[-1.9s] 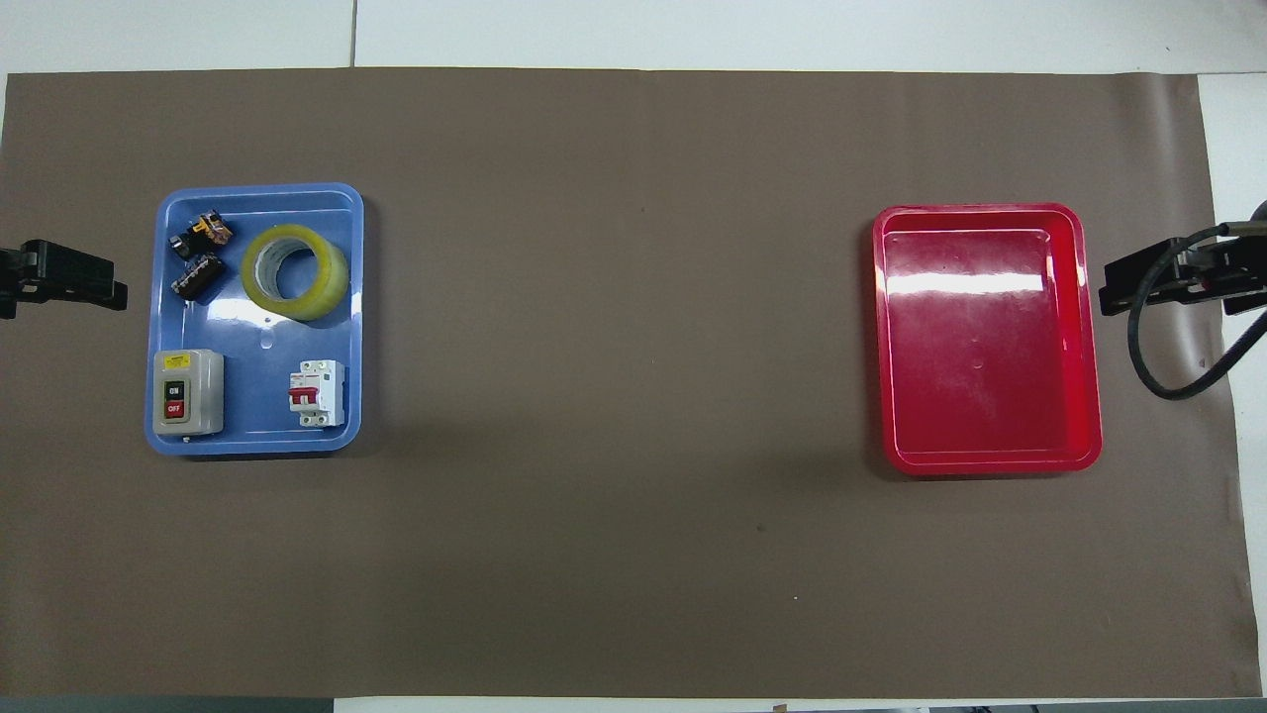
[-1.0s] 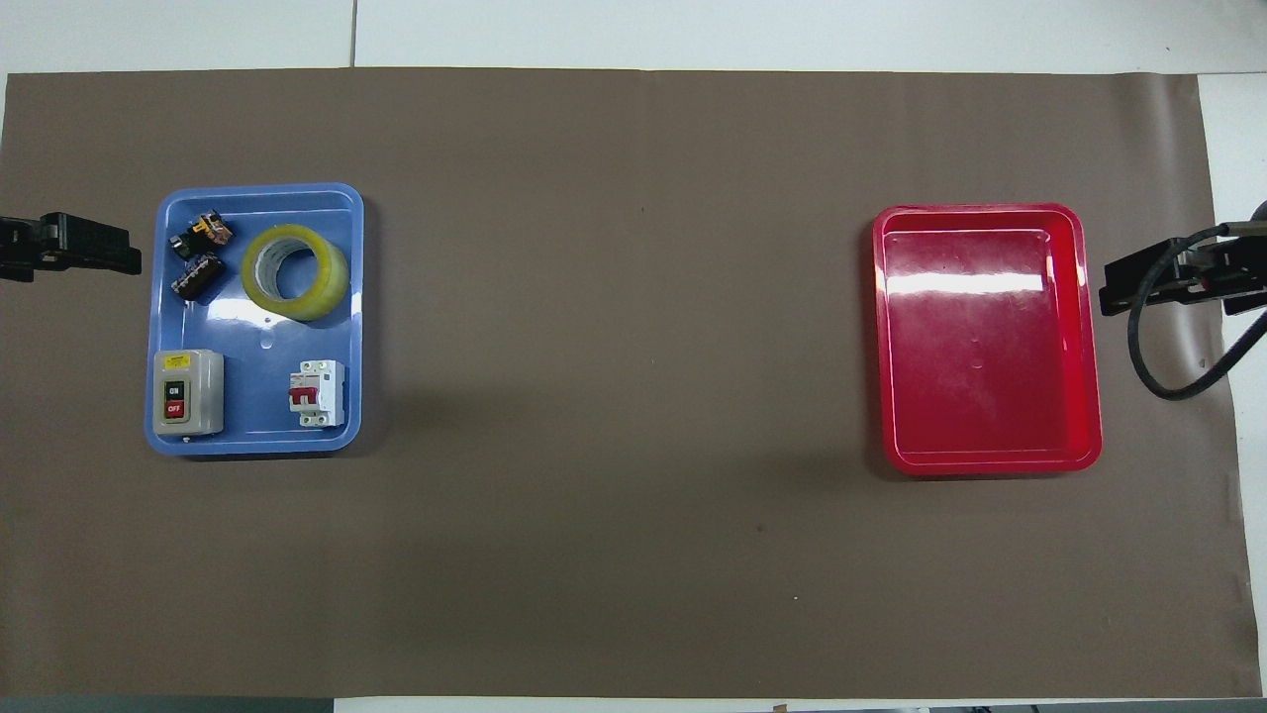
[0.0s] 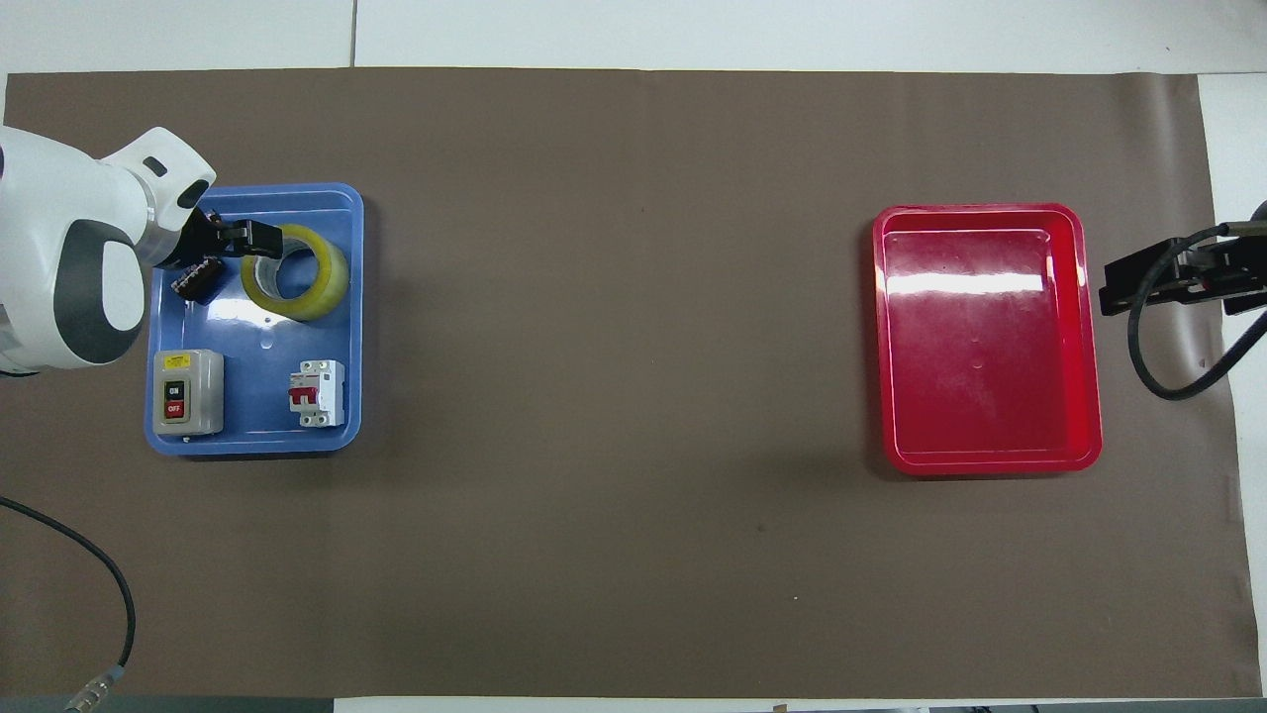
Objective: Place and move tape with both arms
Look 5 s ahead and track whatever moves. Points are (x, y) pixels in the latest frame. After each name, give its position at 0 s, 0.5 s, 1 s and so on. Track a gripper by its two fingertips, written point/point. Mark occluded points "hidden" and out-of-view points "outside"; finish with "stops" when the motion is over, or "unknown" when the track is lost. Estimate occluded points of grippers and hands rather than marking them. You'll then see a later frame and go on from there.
yellow tape roll: (295, 273) (295, 273) (292, 270) (286, 264) (458, 287) (571, 318) (634, 339) (637, 337) stops
robot's left gripper: (267, 242)/(194, 248) (288, 264)/(223, 270) (266, 268)/(250, 270) (245, 264)/(228, 266) (432, 288)/(415, 291) (567, 325)/(551, 330) (606, 340)/(591, 344) (612, 335)/(589, 341) (592, 279)/(525, 306) (469, 262)/(390, 283) (322, 264)/(235, 279)
robot's right gripper: (1230, 299)/(1112, 300) (1230, 299)/(1112, 300) (1230, 299)/(1112, 300) (1230, 299)/(1112, 300) (1230, 299)/(1112, 300) (1230, 299)/(1112, 300) (1230, 299)/(1112, 300) (1230, 299)/(1112, 300) (1230, 299)/(1112, 300) (1137, 286)/(1025, 295) (852, 288)/(762, 296)

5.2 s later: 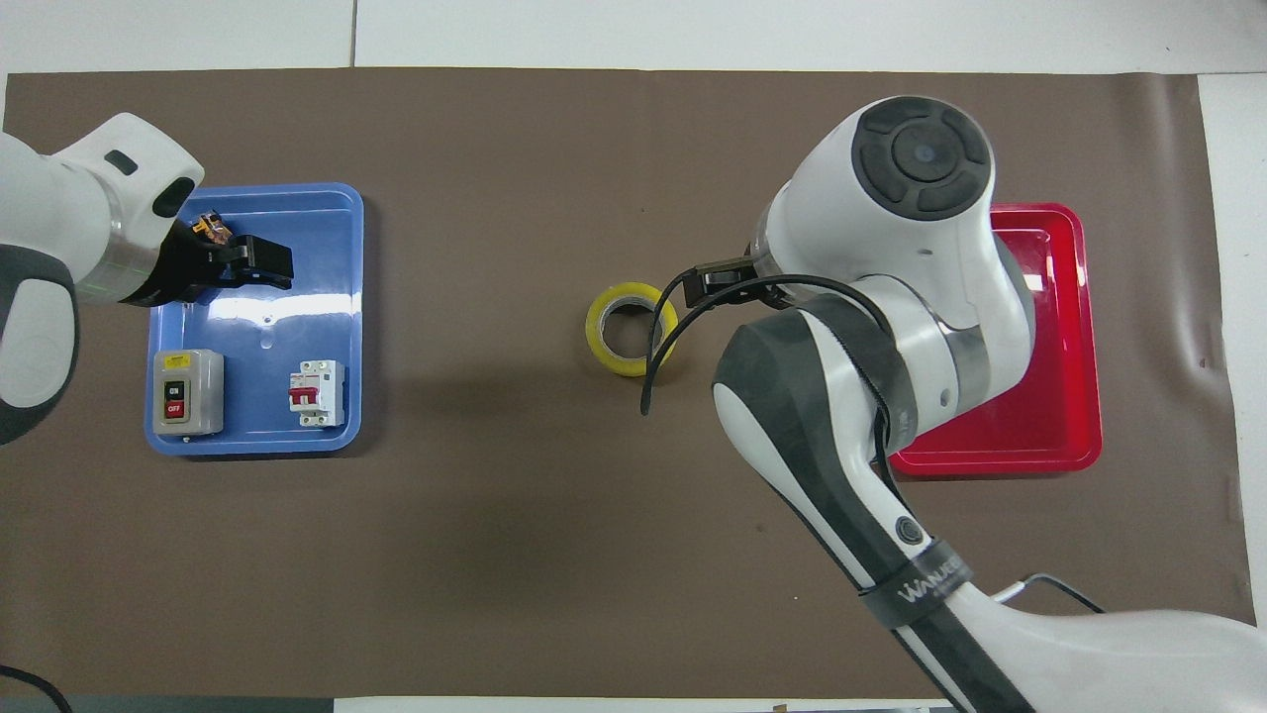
yellow tape roll: (631, 329) (631, 329) (631, 329) (631, 329) (631, 329) (632, 329) (640, 337) (755, 268) (930, 252) (985, 283) (980, 319)
robot's left gripper: (275, 272)/(185, 286) (153, 277)/(54, 295) (121, 289)/(21, 308) (128, 301)/(29, 318) (131, 306)/(32, 323) stops
robot's right gripper: (795, 287)/(711, 297) (713, 300)/(640, 313) (702, 311)/(636, 331) (688, 312)/(624, 335) (692, 315)/(631, 339) (682, 318)/(647, 332) (676, 325)/(661, 331) (797, 256)/(780, 261) (1003, 229)/(986, 236) (1016, 275)/(1001, 282) (1015, 301)/(1000, 308)

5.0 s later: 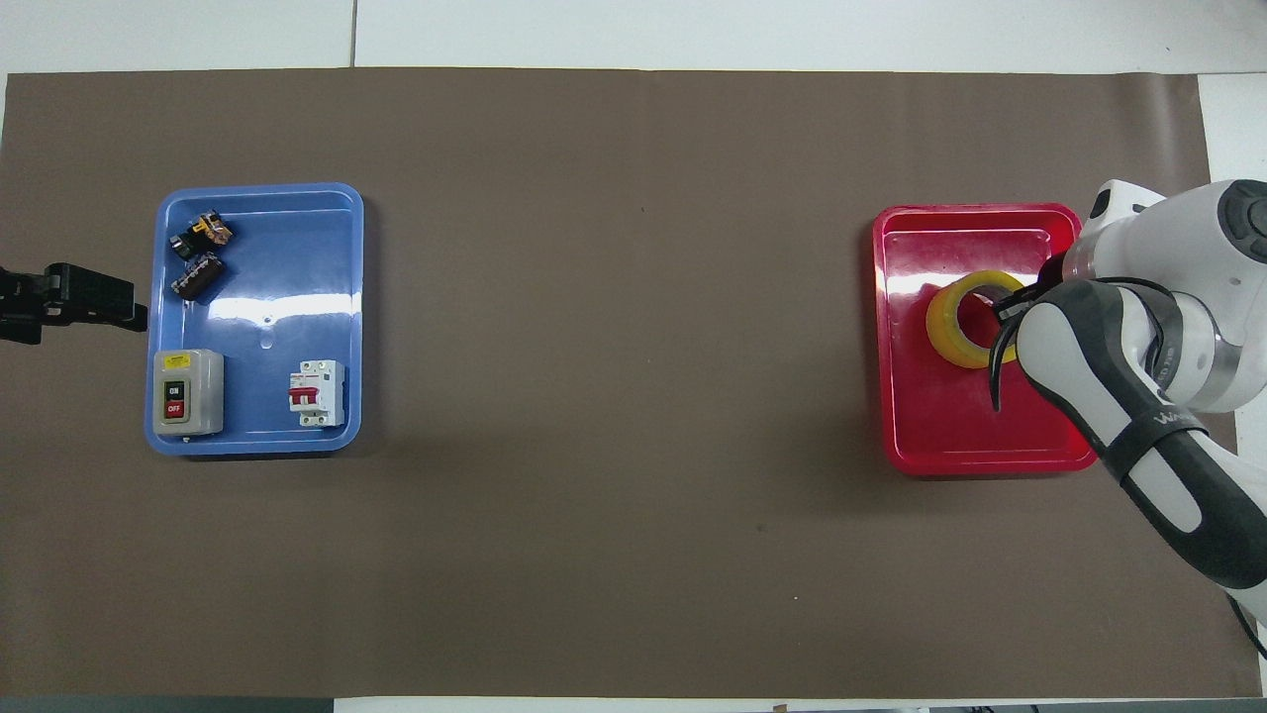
robot's right gripper: (1015, 301)/(1000, 307) (1025, 300)/(989, 316) (1092, 253)/(1016, 271) (1162, 240)/(1062, 243) (1227, 262)/(1108, 254) (1204, 299)/(1087, 289) (1198, 317)/(1078, 305) (1200, 317)/(1080, 305) (1204, 316)/(1084, 304) (1227, 309)/(1106, 296) (1232, 303)/(1112, 299)

